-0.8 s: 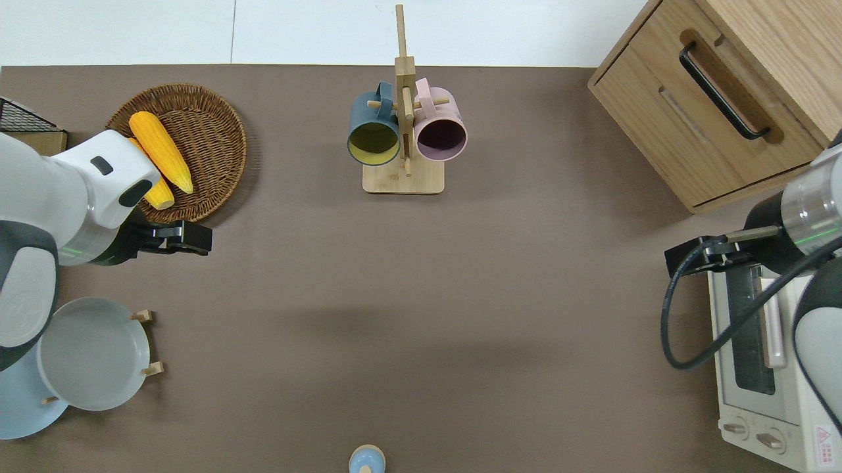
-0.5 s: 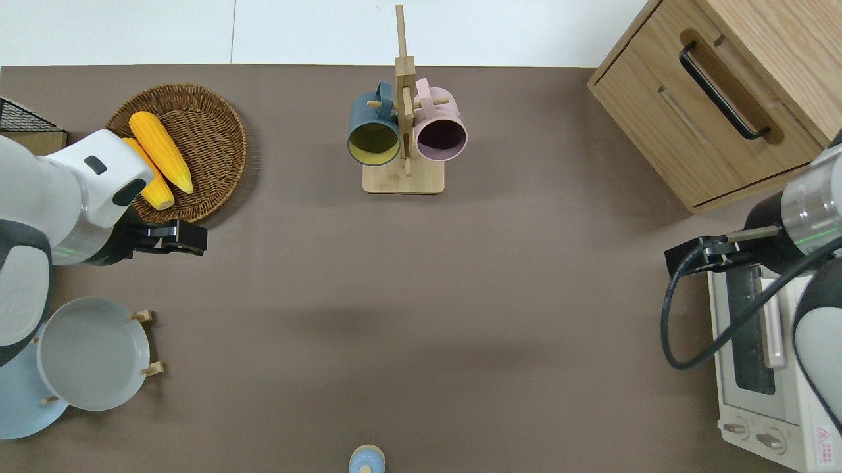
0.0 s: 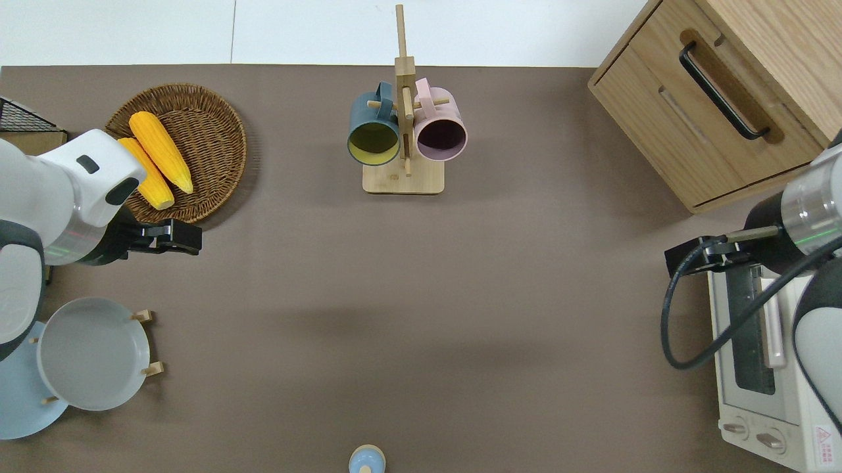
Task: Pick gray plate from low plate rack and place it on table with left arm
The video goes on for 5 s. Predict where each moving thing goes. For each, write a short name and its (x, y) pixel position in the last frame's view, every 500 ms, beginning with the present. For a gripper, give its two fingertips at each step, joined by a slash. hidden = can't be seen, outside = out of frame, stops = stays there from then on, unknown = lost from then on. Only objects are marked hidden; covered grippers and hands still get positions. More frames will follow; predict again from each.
robot's left gripper: (195, 248)/(129, 253) (192, 250)/(127, 254) (164, 273)/(93, 276) (76, 314)/outside (18, 341)/outside (51, 354)/outside (69, 351)/outside (90, 353)/(28, 370) (77, 360)/(60, 365) (73, 361)/(67, 363) (74, 358)/(68, 360)

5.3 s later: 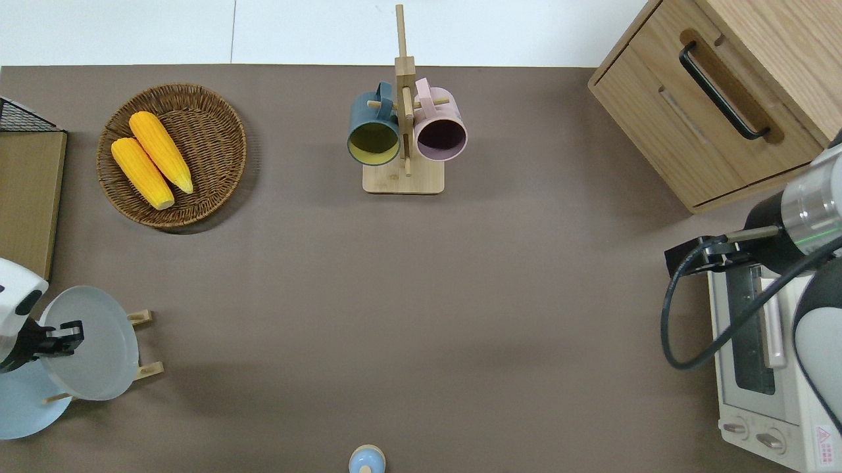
gray plate: (87, 343) (74, 344) (62, 344) (137, 338) (213, 331) (253, 319) (279, 312) (286, 312) stops
robot's left gripper: (68, 352)/(61, 354) (35, 351)/(28, 353) (33, 353)/(25, 356) (116, 340)/(111, 343) (191, 334)/(187, 336) (238, 319)/(234, 321) (263, 312)/(260, 314) (269, 307)/(229, 319) (213, 302)/(163, 307) (144, 286)/(75, 287) (103, 294)/(26, 299)

